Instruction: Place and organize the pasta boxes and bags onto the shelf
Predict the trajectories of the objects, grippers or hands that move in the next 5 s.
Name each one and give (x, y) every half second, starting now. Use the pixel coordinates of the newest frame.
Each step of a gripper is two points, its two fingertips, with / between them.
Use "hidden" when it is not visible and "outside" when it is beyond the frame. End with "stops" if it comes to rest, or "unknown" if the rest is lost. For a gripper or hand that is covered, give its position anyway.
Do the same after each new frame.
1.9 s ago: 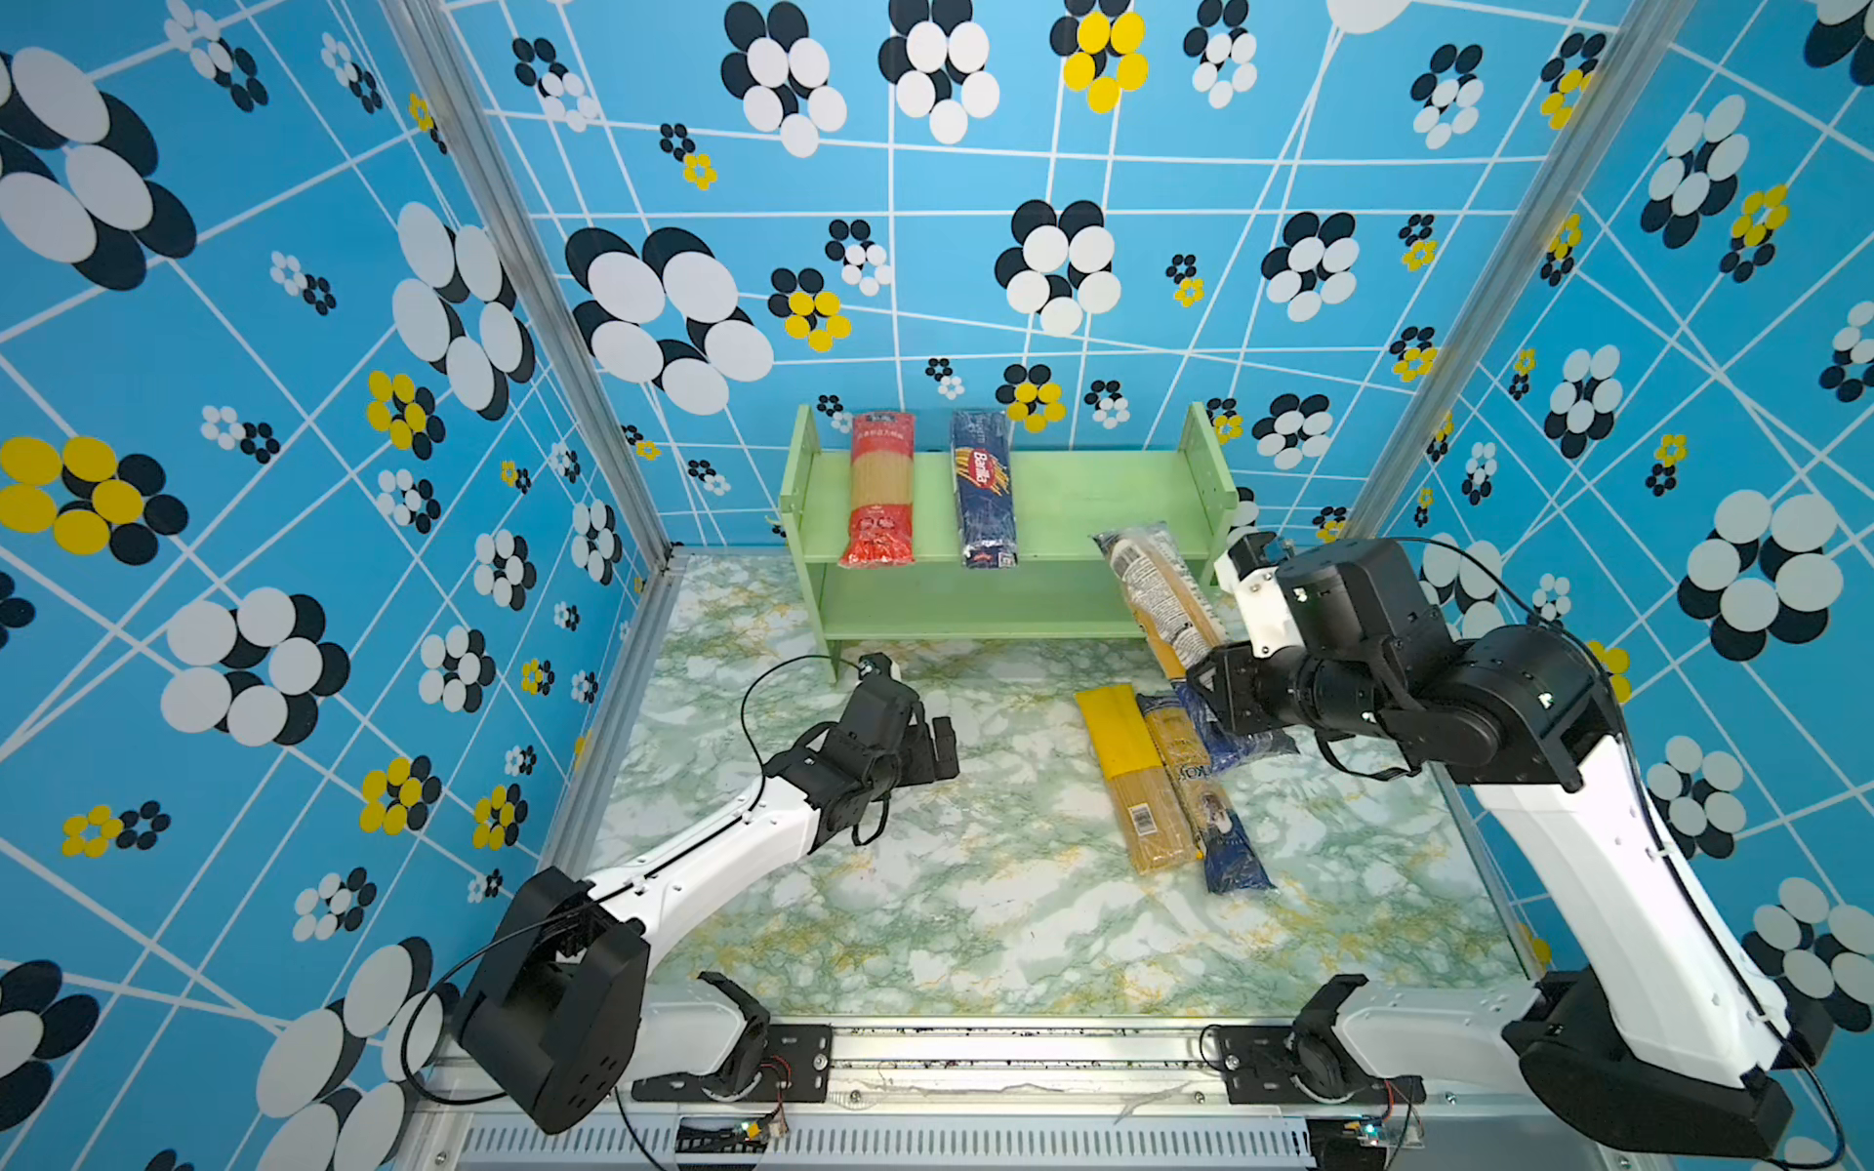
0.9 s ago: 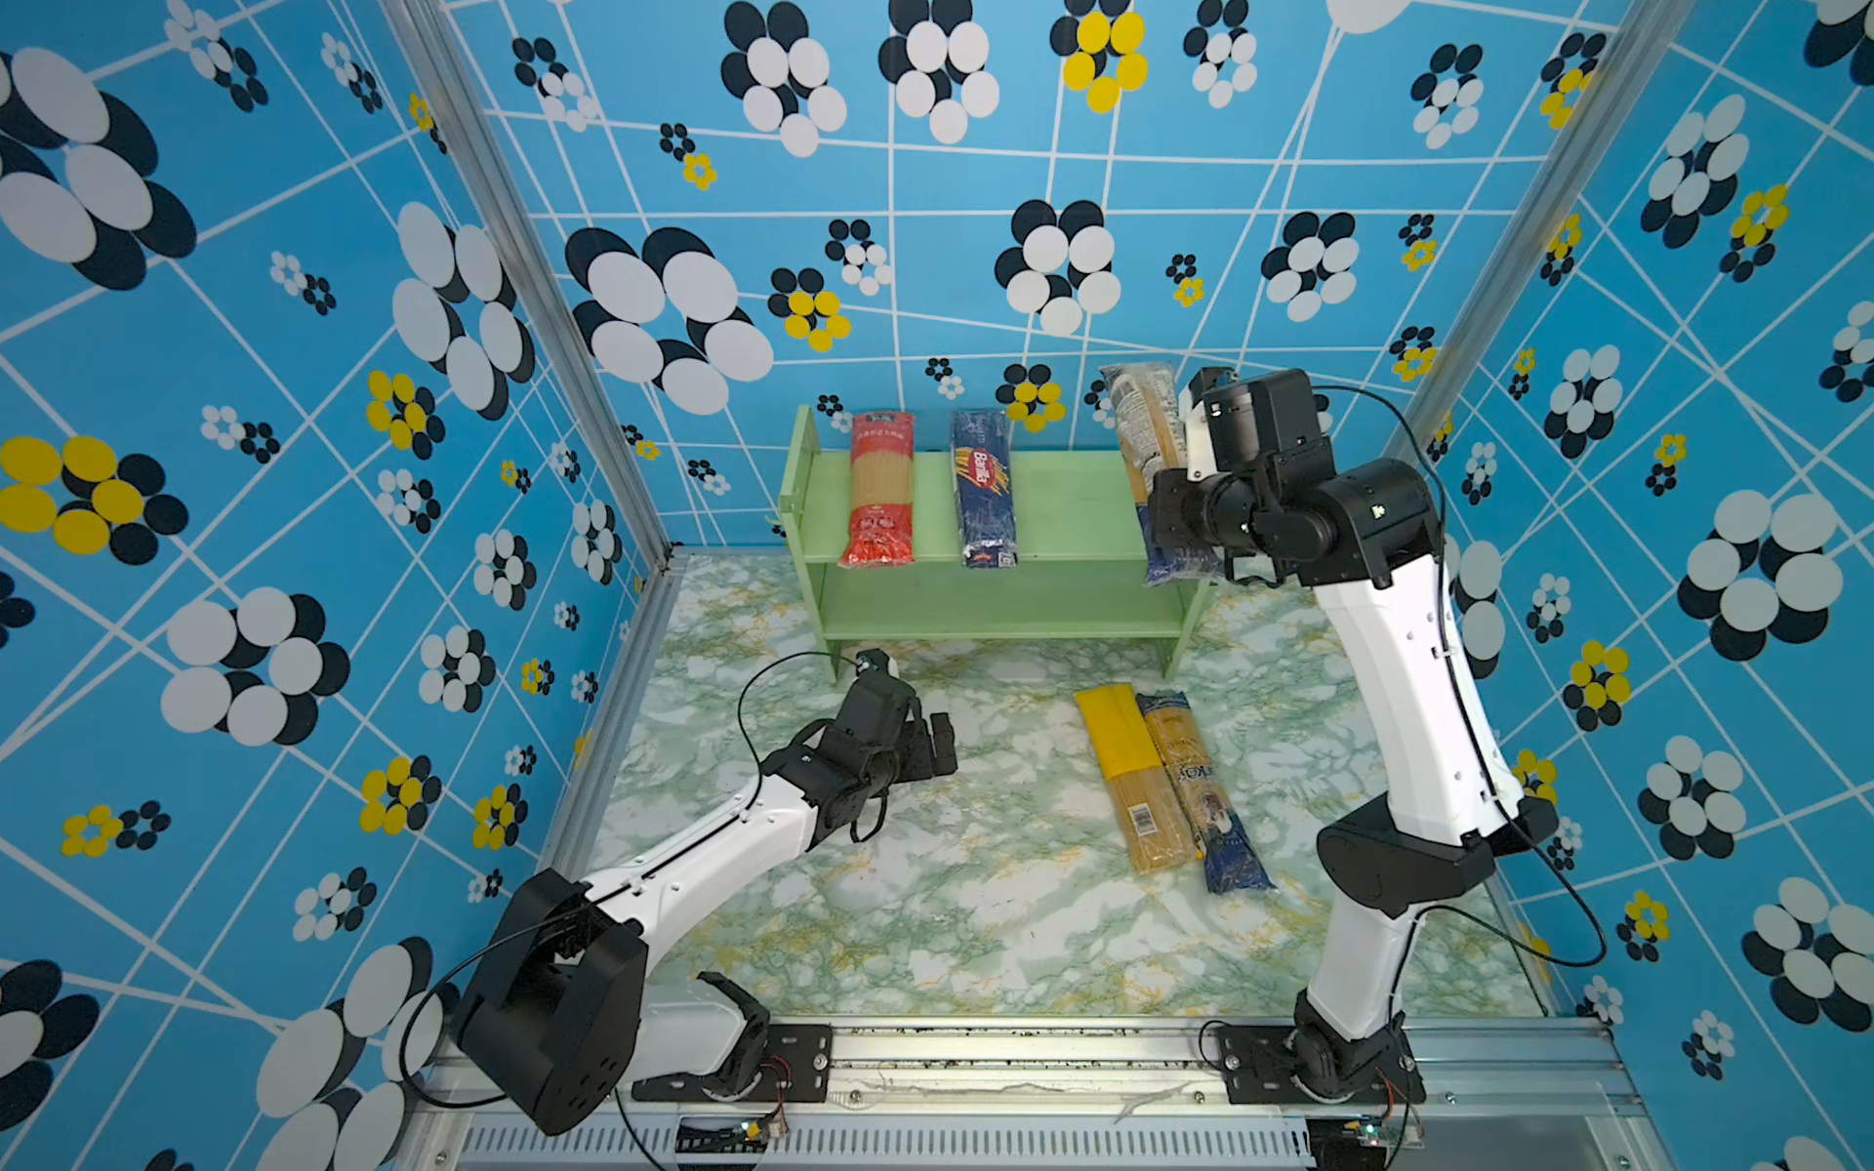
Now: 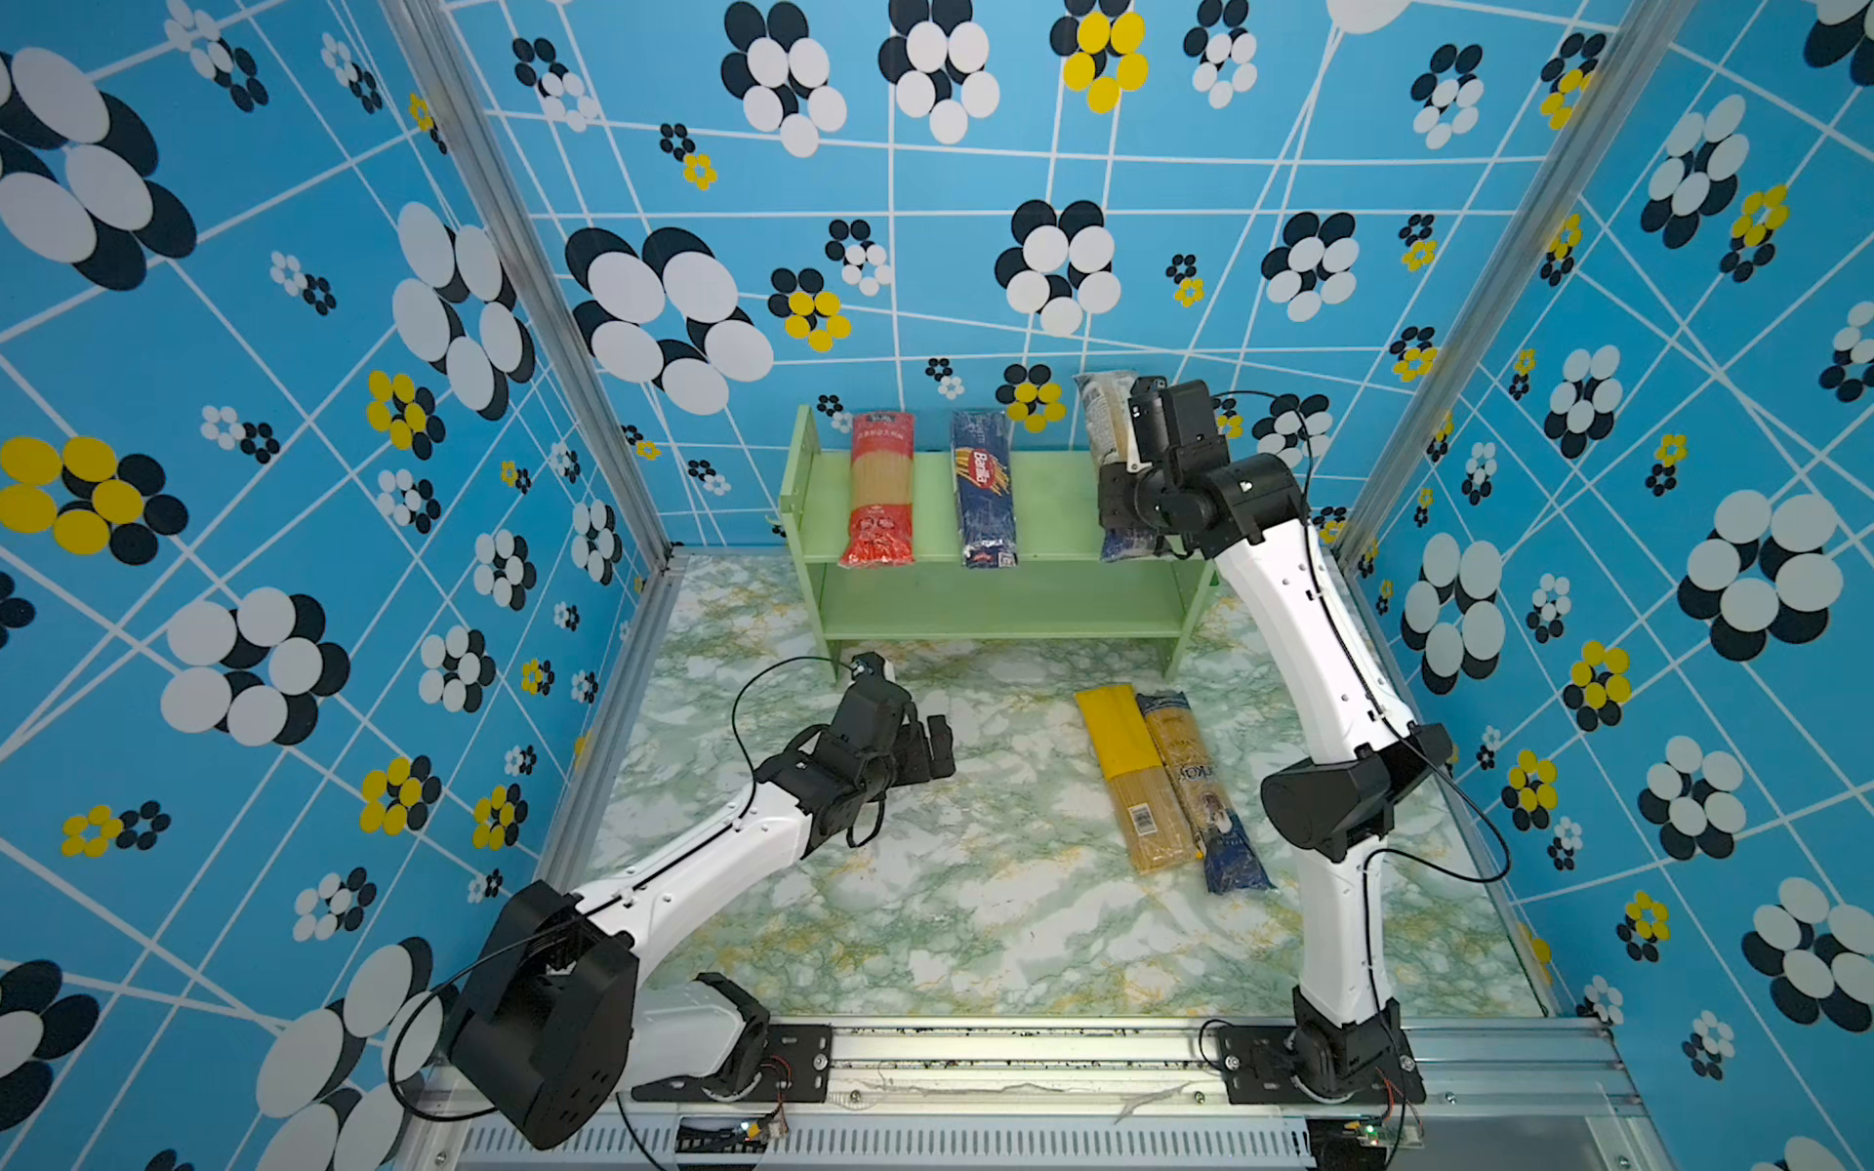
robot's right gripper: (1112, 489)/(1136, 488) (1106, 488)/(1130, 488) (1096, 498)/(1119, 499) (1087, 488)/(1126, 490) (1084, 478)/(1135, 479) (1118, 468)/(1180, 464) (1156, 587)/(1229, 581) (1150, 721)/(1217, 729) (1111, 755)/(1171, 770) (1095, 772)/(1154, 787) (1094, 771)/(1152, 787)

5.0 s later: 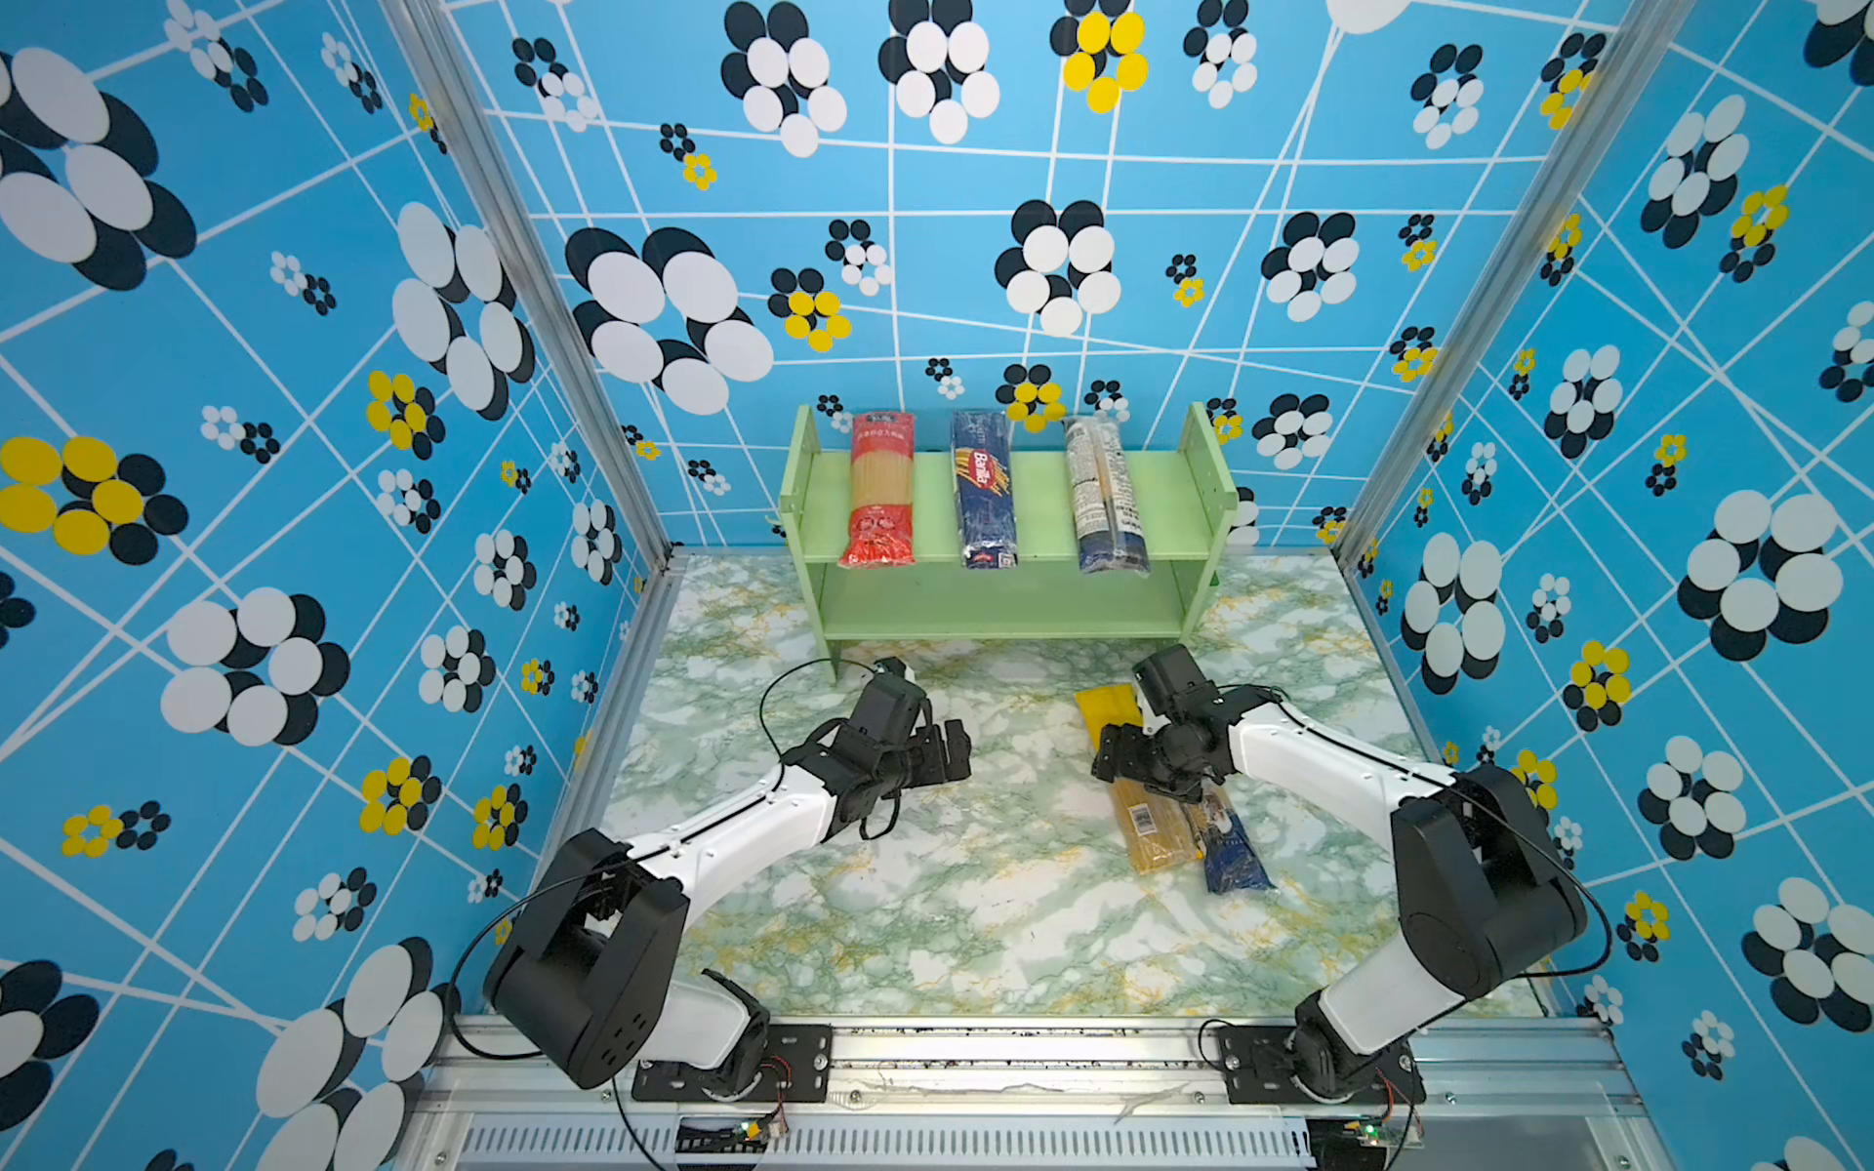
yellow spaghetti bag: (1136, 776) (1136, 776) (1136, 776) (1135, 776) (1128, 778) (1101, 773) (1078, 763) stops
robot's left gripper: (902, 754)/(968, 744) (902, 754)/(968, 744) (902, 754)/(968, 744) (902, 754)/(968, 744) (902, 753)/(969, 742) (903, 753)/(969, 743) (904, 753)/(970, 743) (971, 755)/(1032, 768) (1021, 763)/(1074, 800) (1010, 769)/(1063, 809) (991, 771)/(1047, 809)
robot's right gripper: (1094, 771)/(1152, 787) (1093, 770)/(1150, 787) (1093, 769)/(1151, 786) (1114, 772)/(1175, 787) (1108, 781)/(1169, 794) (1074, 784)/(1131, 797) (1043, 777)/(1099, 790) (1094, 757)/(1156, 766) (1135, 750)/(1200, 761) (1127, 755)/(1191, 765) (1110, 747)/(1171, 756)

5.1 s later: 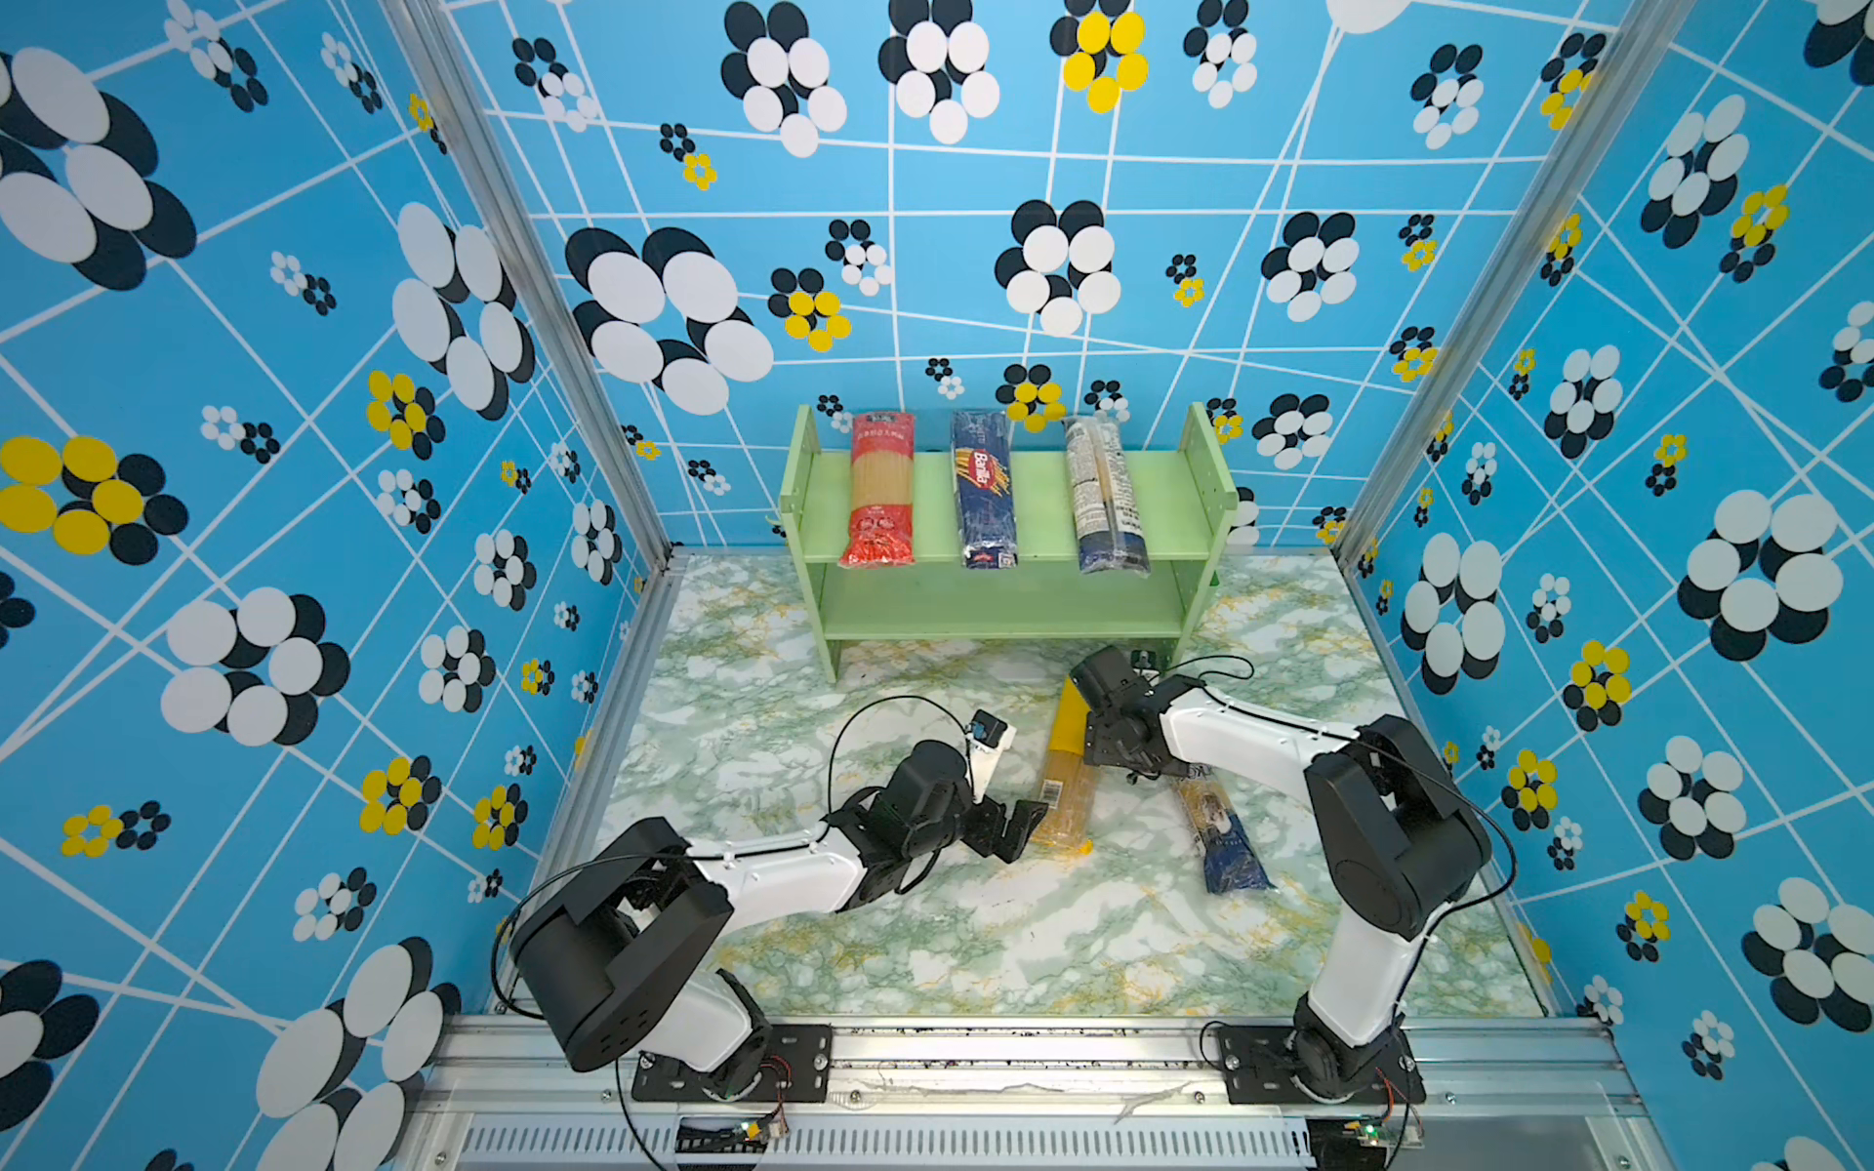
yellow spaghetti bag: (1072, 761) (1040, 758) (1040, 758) (1014, 760) stops
robot's left gripper: (988, 772)/(1045, 810) (983, 771)/(1042, 807) (973, 770)/(1034, 802) (955, 779)/(1018, 806) (945, 791)/(1008, 818) (950, 798)/(1012, 825) (963, 785)/(1025, 812) (963, 788)/(1026, 814) (964, 785)/(1024, 809) (972, 787)/(1014, 803) (982, 786)/(1007, 795)
robot's right gripper: (1104, 745)/(1165, 753) (1065, 737)/(1124, 744) (1088, 768)/(1150, 766) (1058, 808)/(1116, 797) (1031, 799)/(1088, 784) (1070, 759)/(1130, 751) (1087, 754)/(1148, 748) (1095, 761)/(1157, 755) stops

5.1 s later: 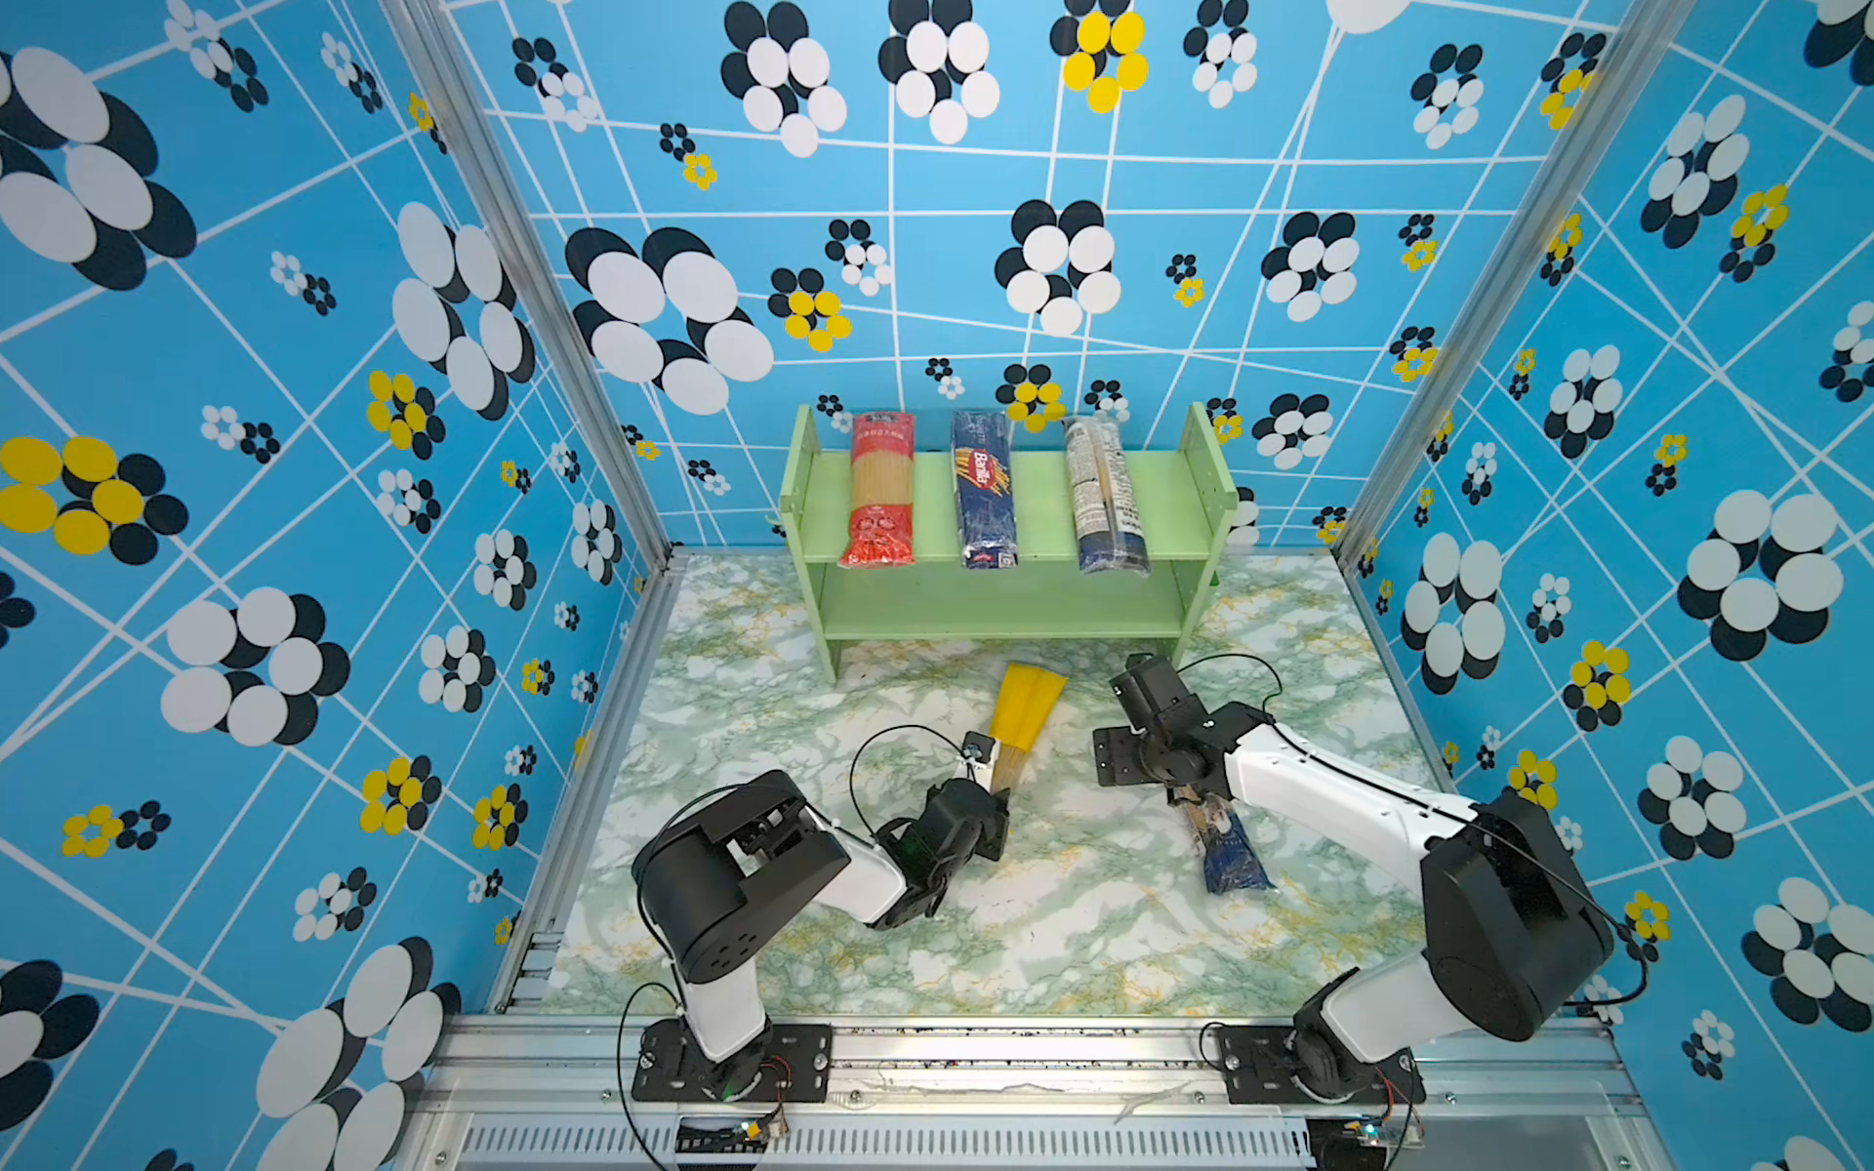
yellow spaghetti bag: (1007, 752) (995, 761) (975, 776) (946, 769) (928, 754) (918, 753) (917, 754) (917, 747) (919, 735) (925, 717) (916, 676)
robot's left gripper: (982, 786)/(1007, 795) (971, 793)/(997, 802) (953, 803)/(980, 812) (921, 799)/(949, 808) (904, 787)/(933, 794) (892, 792)/(921, 799) (891, 793)/(920, 800) (890, 788)/(920, 794) (892, 779)/(922, 785) (901, 762)/(931, 769) (897, 716)/(928, 721)

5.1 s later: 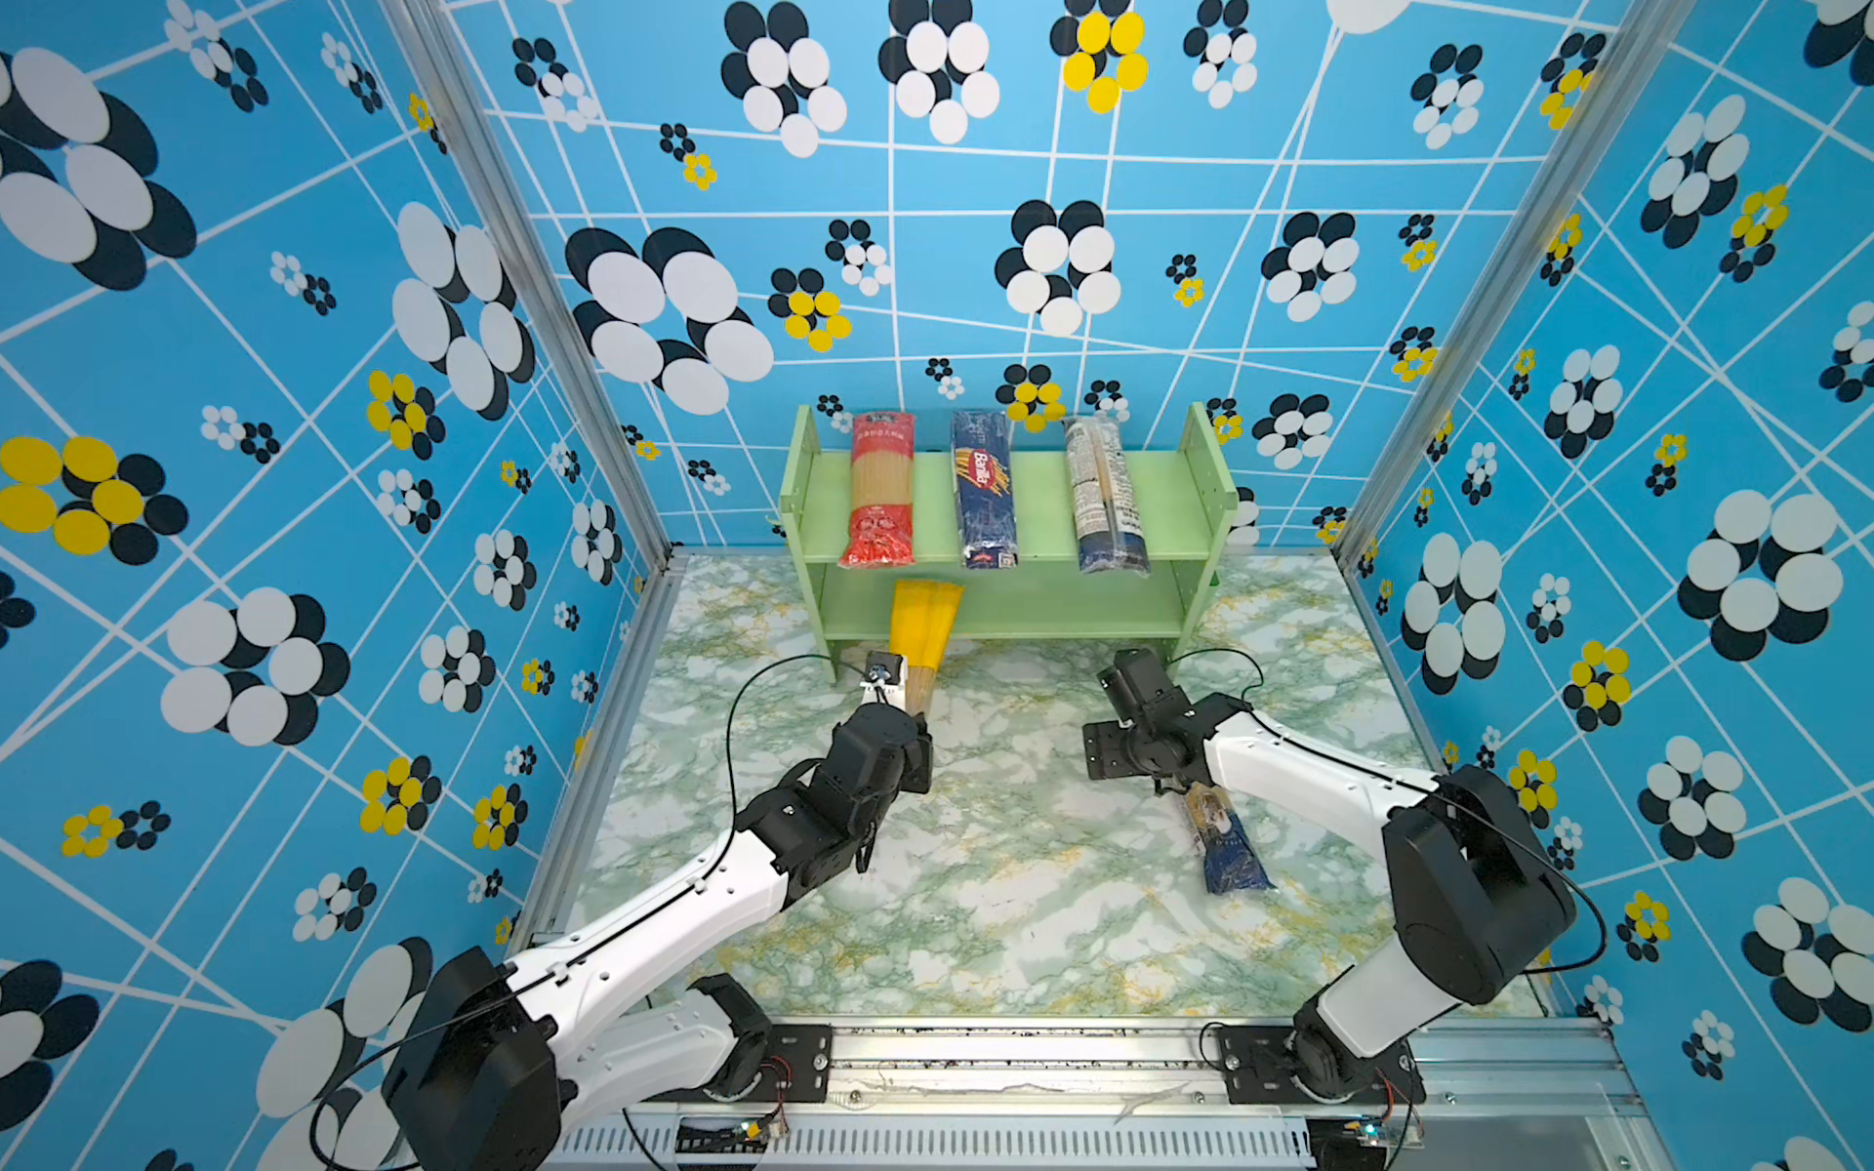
yellow spaghetti bag: (914, 667) (925, 635) (935, 611) (940, 593) (940, 580) (940, 570) (938, 566) stops
robot's left gripper: (893, 712)/(923, 717) (903, 690)/(933, 693) (917, 667)/(946, 670) (928, 648)/(956, 650) (928, 638)/(956, 639) (931, 623)/(959, 623) (933, 625)/(960, 625) (923, 618)/(950, 618) stops

